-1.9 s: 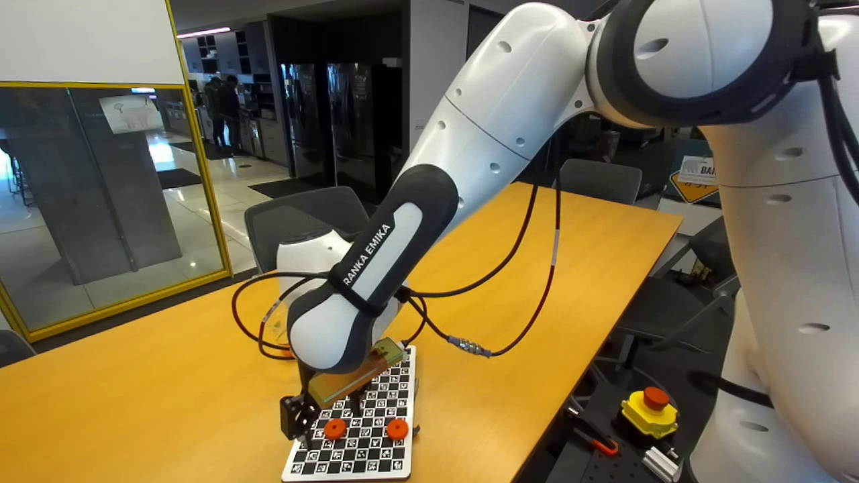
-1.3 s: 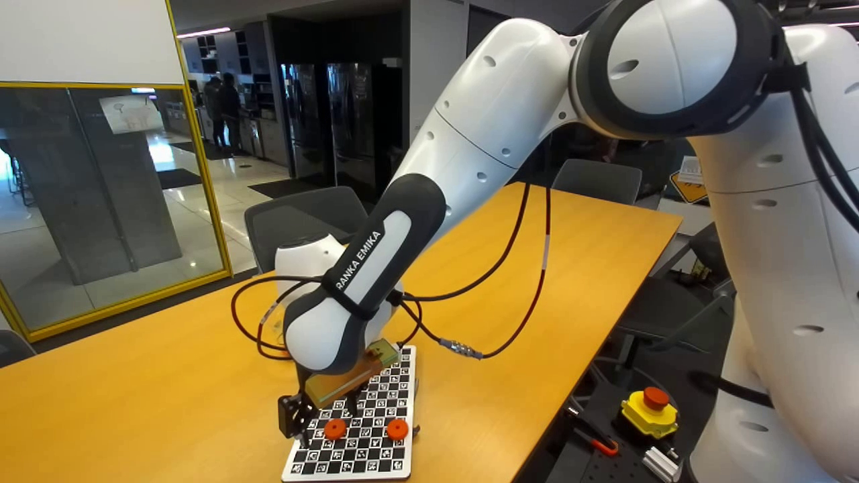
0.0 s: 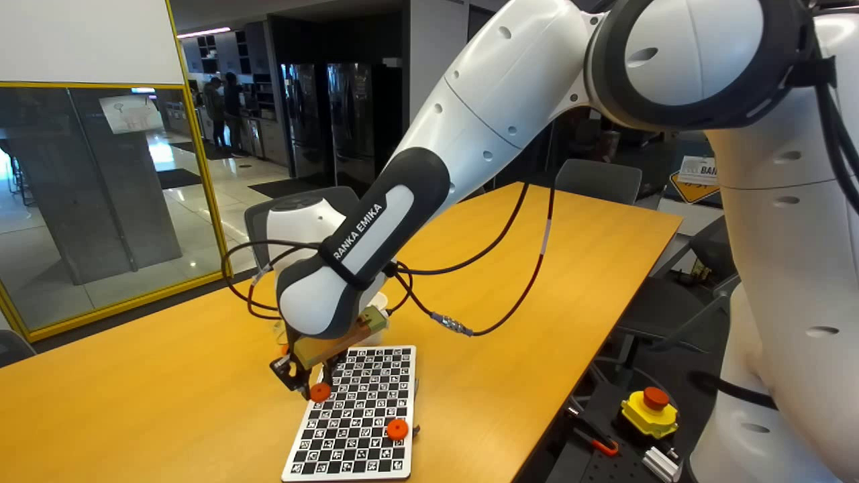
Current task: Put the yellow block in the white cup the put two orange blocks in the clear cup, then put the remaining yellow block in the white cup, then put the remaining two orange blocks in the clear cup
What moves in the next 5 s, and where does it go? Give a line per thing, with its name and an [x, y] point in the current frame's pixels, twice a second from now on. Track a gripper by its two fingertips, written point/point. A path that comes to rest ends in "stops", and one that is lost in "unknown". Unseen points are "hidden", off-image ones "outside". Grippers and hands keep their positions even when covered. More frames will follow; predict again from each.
orange round block: [319, 392] [300, 343] [298, 315] [291, 311] [286, 314] [288, 327] [291, 340] [293, 350] stops
gripper: [327, 384]/[308, 396] [308, 335]/[289, 345] [306, 308]/[288, 317] [299, 305]/[282, 313] [295, 305]/[276, 314] [303, 300]/[264, 317] [323, 312]/[284, 331] [360, 338]/[320, 359] [407, 380]/[368, 405] [421, 403]/[382, 431] [417, 411]/[377, 439]

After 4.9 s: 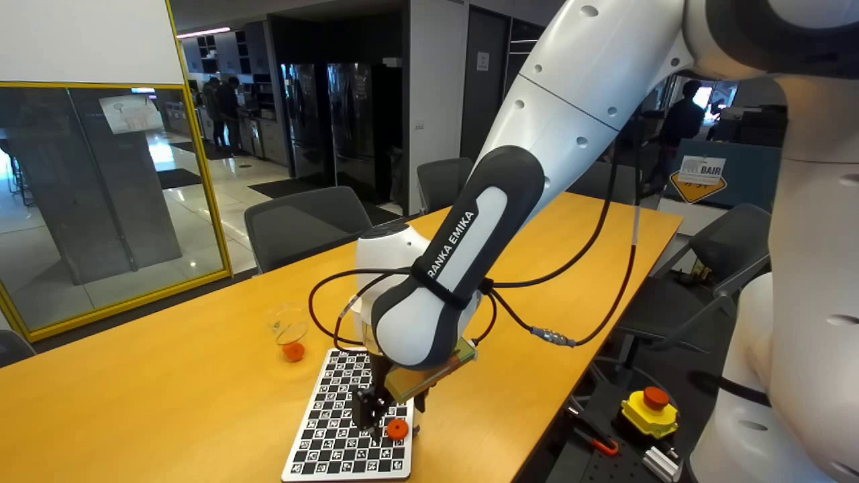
orange round block: [397, 429] [397, 429] [397, 429] [399, 428] [403, 425] [403, 423] [385, 384] [346, 340] [310, 324] [288, 313] [283, 306]
gripper: [418, 410]/[377, 438] [418, 411]/[377, 439] [418, 414]/[378, 442] [417, 419]/[381, 444] [415, 423]/[396, 435] [414, 422]/[396, 434] [397, 383]/[378, 394] [358, 337]/[339, 347] [320, 321]/[302, 331] [299, 311]/[281, 321] [295, 304]/[278, 314]

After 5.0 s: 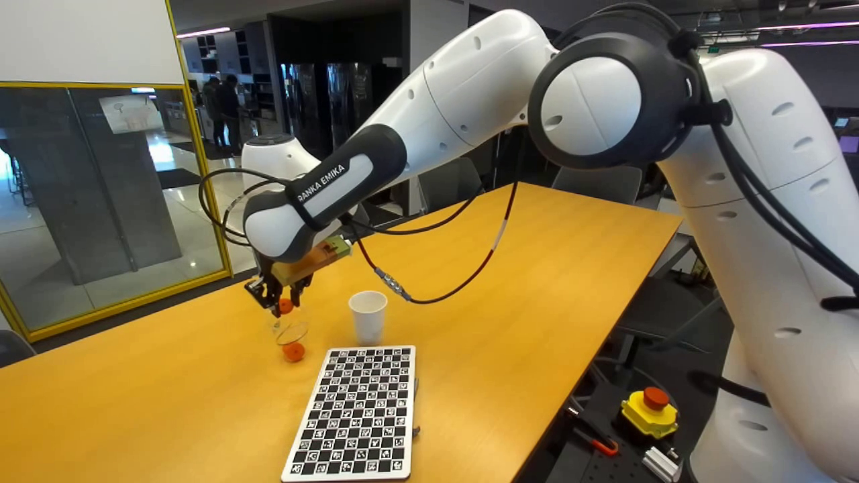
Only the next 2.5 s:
orange round block: [283, 306] [287, 337] [294, 346] stops
gripper: [295, 304]/[278, 314] [298, 302]/[276, 316] [307, 295]/[272, 315] [334, 295]/[300, 318] [384, 303]/[356, 326] [449, 304]/[425, 328]

